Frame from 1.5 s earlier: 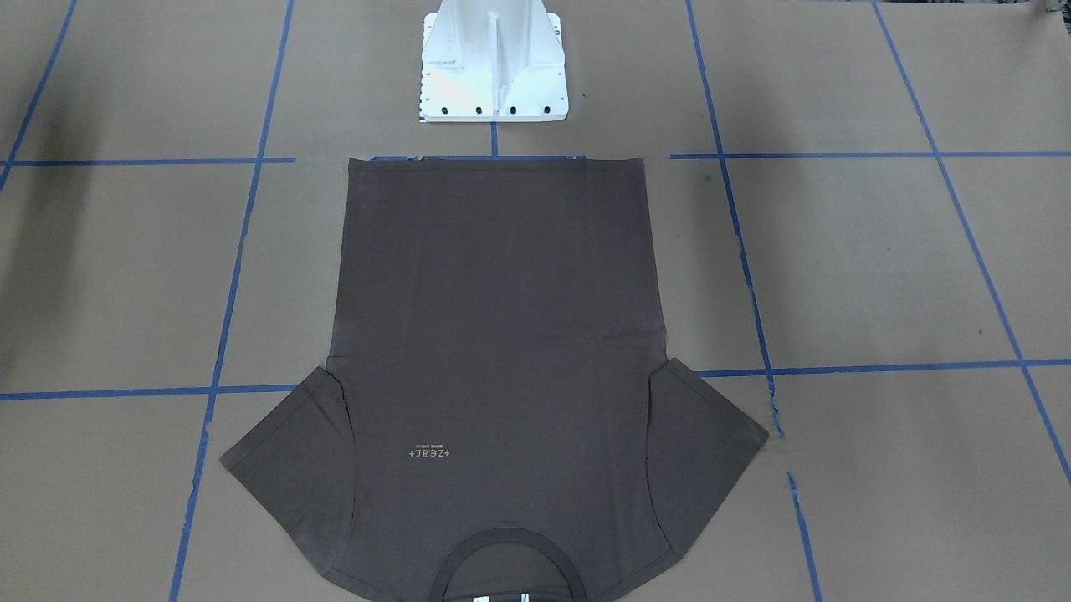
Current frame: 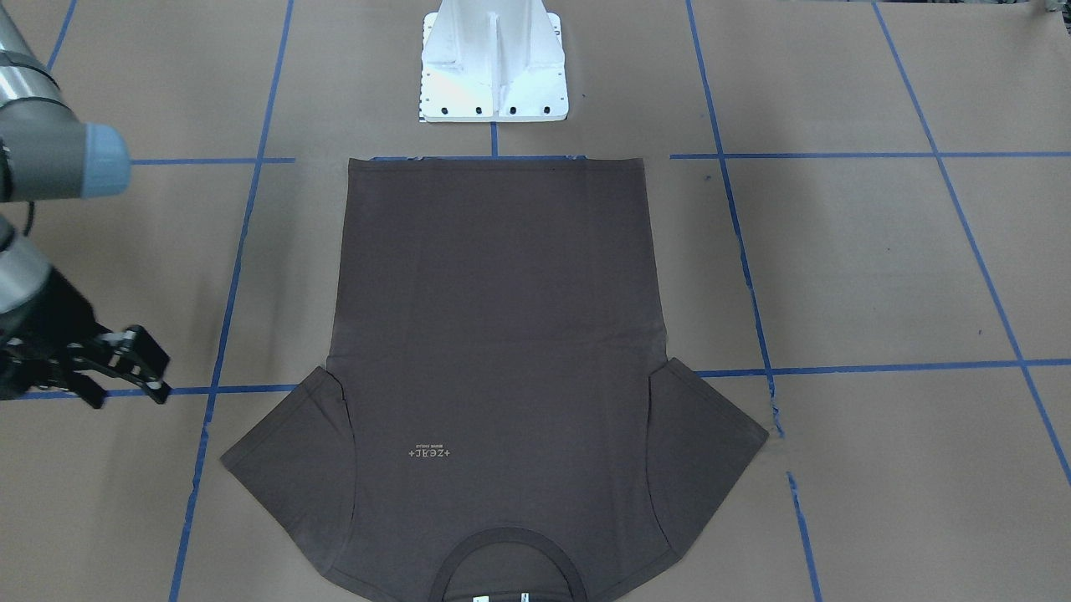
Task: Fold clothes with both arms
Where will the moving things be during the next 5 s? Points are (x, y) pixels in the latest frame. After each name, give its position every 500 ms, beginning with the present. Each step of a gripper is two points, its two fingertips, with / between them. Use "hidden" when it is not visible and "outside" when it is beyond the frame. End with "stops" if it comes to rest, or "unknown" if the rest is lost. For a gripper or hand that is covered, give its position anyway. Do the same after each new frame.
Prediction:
dark brown T-shirt: (497, 398) (497, 398) (497, 398) (497, 398) (497, 398) (497, 398) (497, 398) (502, 397) (510, 395) (516, 393) (519, 391)
robot's right gripper: (163, 395)/(101, 401) (236, 432)/(198, 435) (242, 440)/(206, 443) (244, 451)/(208, 453) (247, 452)/(211, 454) (254, 460)/(220, 462) (251, 462)/(220, 464) (247, 468)/(245, 468) (301, 472)/(299, 472) (413, 453)/(411, 453) (450, 443)/(424, 440)

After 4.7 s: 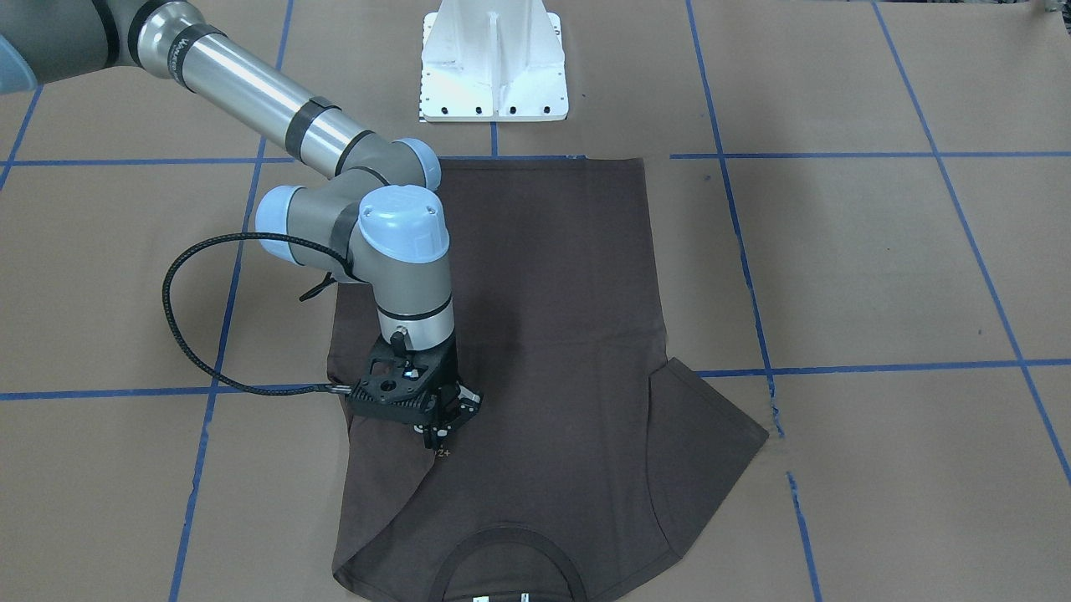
robot's left gripper: outside outside outside/(1051, 286) (928, 401)/(875, 387) (814, 441)/(789, 440) (787, 443)/(760, 444) (775, 437)/(748, 437) (772, 436)/(747, 436) (757, 437)/(756, 437) (718, 441)/(717, 441) (626, 431)/(626, 431)
robot's right gripper: (436, 444)/(432, 444) (436, 448)/(387, 446) (246, 448)/(161, 460) (17, 423)/outside outside stops

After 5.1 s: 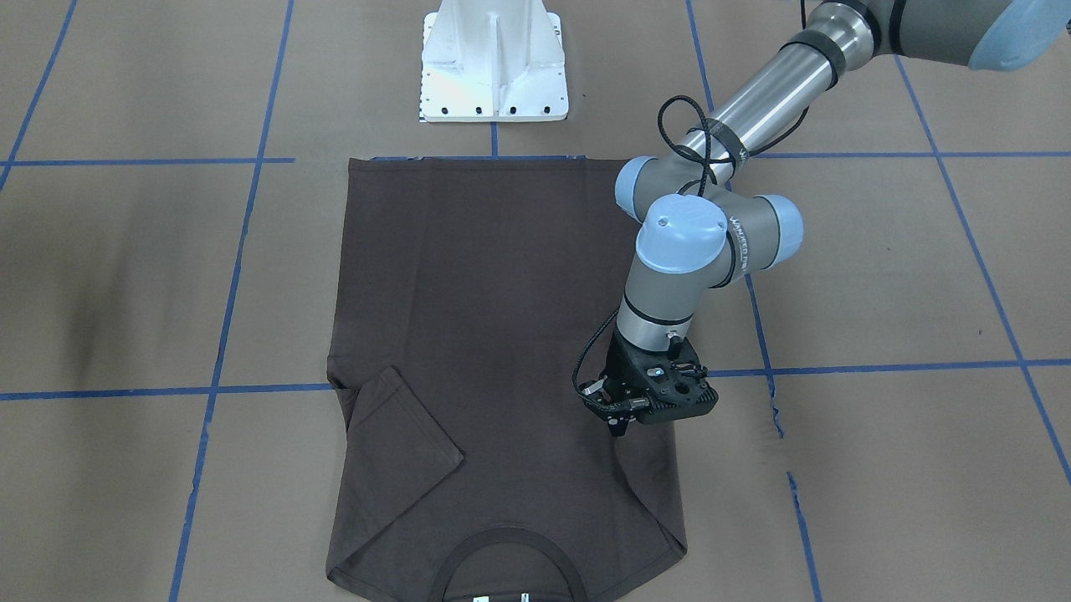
robot's left gripper: (617, 431)/(617, 431) (616, 426)/(603, 428) (650, 371)/(589, 369) (659, 273)/(602, 262) (662, 187)/(613, 181) (651, 164)/(617, 164) (647, 165)/(619, 166) (646, 168)/(619, 169) (643, 170)/(621, 170) (641, 171)/(622, 172) (630, 171)/(629, 172)
robot's right gripper: outside (18, 402)/outside (209, 315)/(137, 324) (350, 196)/(292, 199) (385, 151)/(333, 154) stops

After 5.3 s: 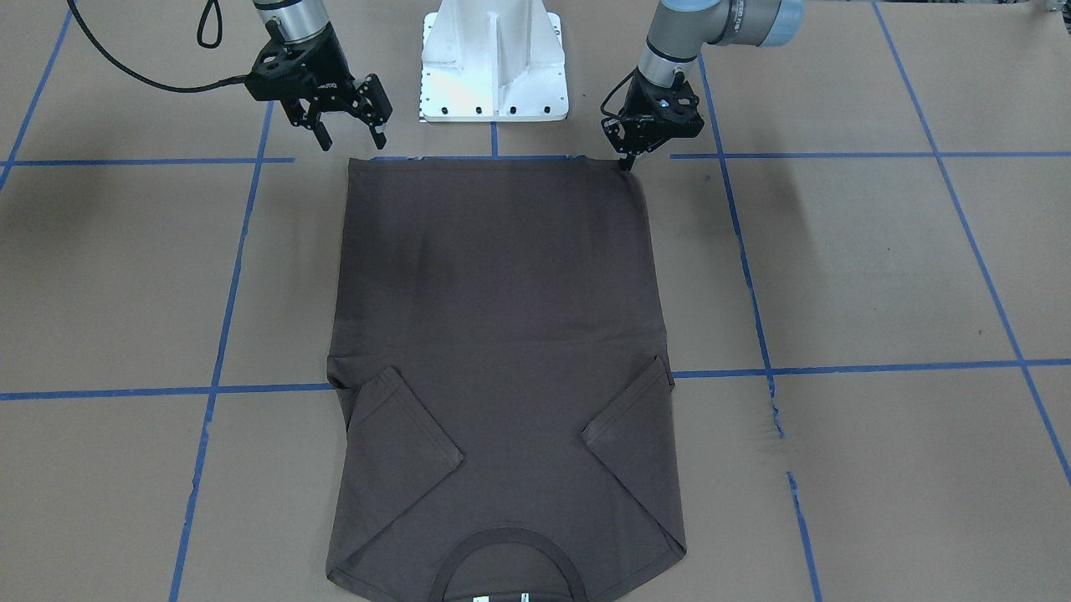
dark brown T-shirt: (502, 385) (502, 385) (502, 385) (502, 385) (502, 385) (502, 385) (499, 371) (492, 342) (491, 324) (490, 307) (490, 329)
robot's left gripper: (624, 170)/(623, 170) (612, 169)/(611, 169) (612, 174)/(612, 174) (613, 174)/(612, 174) (613, 174)/(612, 174) (613, 175)/(613, 175) (613, 173)/(612, 173) (622, 97)/(621, 97) (641, 52)/(641, 51) (668, 152)/(667, 152) (678, 285)/(677, 285)
robot's right gripper: (381, 148)/(330, 150) (364, 165)/(330, 161) (363, 167)/(329, 162) (364, 171)/(332, 166) (368, 167)/(339, 163) (364, 167)/(354, 165) (360, 163)/(359, 163) (338, 84)/(337, 84) (321, 20)/(320, 20) (296, 86)/(295, 86) (278, 219)/(277, 219)

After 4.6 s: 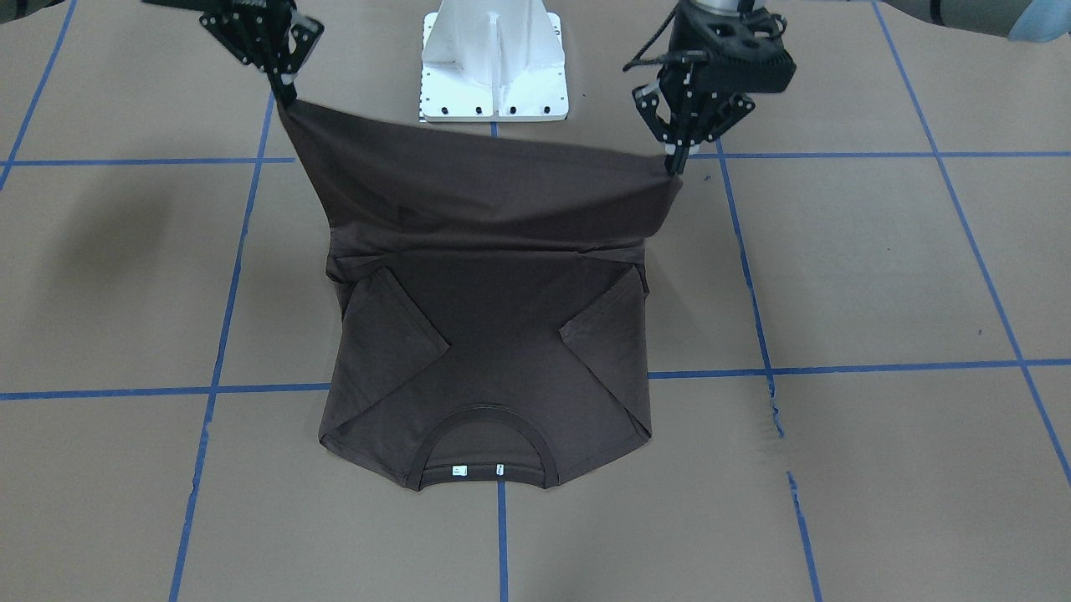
dark brown T-shirt: (490, 304) (490, 334) (489, 363) (491, 372) (495, 376) (495, 376) (495, 376) (495, 376) (495, 376) (509, 378) (542, 384)
robot's left gripper: (672, 170)/(671, 170) (677, 305)/(676, 305) (677, 414)/(676, 414) (678, 454)/(677, 454) (698, 431)/(660, 428) (735, 357)/(674, 346) (692, 305)/(660, 302) (672, 291)/(643, 289) (666, 288)/(640, 286) (653, 285)/(640, 284) (652, 281)/(652, 281)
robot's right gripper: (291, 102)/(289, 102) (280, 243)/(278, 243) (301, 377)/(300, 376) (307, 436)/(306, 435) (327, 433)/(302, 428) (335, 409)/(267, 403) (327, 400)/(258, 394) stops

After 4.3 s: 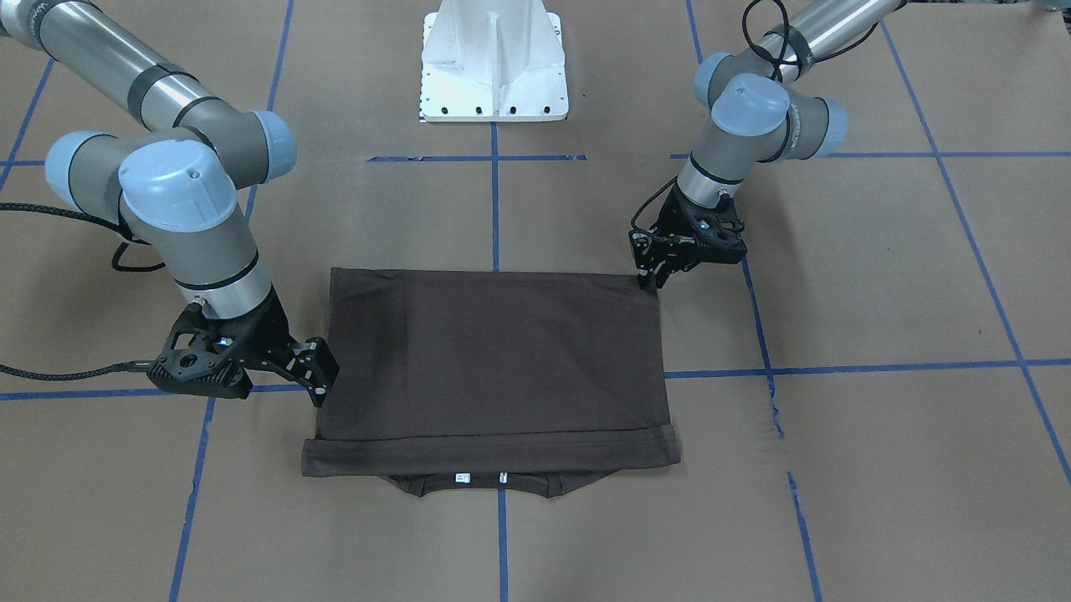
dark brown T-shirt: (495, 376) (529, 382) (562, 387) (595, 407) (627, 441) stops
robot's left gripper: (657, 286)/(639, 285) (647, 283)/(644, 283) (701, 305)/(700, 305) (791, 439)/(790, 439) (823, 539)/(816, 539) (882, 517)/(824, 509) (894, 504)/(822, 493) stops
robot's right gripper: (320, 401)/(252, 394) (321, 400)/(253, 394) (326, 399)/(259, 392) (336, 398)/(268, 391) (382, 380)/(317, 373) (474, 386)/(418, 378) (501, 419)/(465, 412) (499, 428)/(466, 421) (502, 426)/(472, 420) (494, 426)/(486, 425) (497, 416)/(496, 416)

